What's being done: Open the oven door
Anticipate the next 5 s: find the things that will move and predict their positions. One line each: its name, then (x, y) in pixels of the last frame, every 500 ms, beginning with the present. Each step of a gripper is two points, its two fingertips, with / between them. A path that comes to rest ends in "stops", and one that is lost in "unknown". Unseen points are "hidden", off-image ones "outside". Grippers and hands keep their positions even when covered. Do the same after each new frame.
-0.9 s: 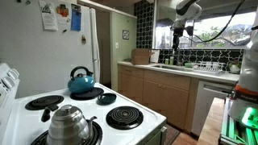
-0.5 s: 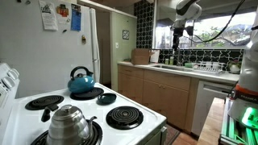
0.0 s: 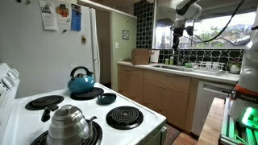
gripper: (175, 52)/(174, 50) (170, 54)/(168, 52) (163, 64)/(159, 64) (153, 77)/(148, 78) (150, 80)/(145, 80) (149, 81)/(143, 82) (144, 92)/(138, 93) (140, 98)/(134, 98) (137, 102)/(130, 102) (136, 104)/(128, 104) (137, 105)/(129, 105)

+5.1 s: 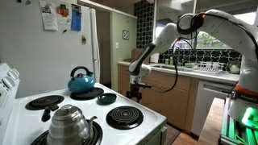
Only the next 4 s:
oven door: (142, 131) (142, 131) (143, 130) (146, 128) (149, 126) (153, 124) (158, 124) stops
gripper: (137, 105)/(130, 105) (138, 104)/(130, 105) (138, 104)/(131, 104) (141, 103)/(135, 103) (145, 102)/(139, 102) (156, 100)/(151, 100) (169, 96)/(164, 96) (166, 92)/(162, 92) (162, 89)/(158, 89)

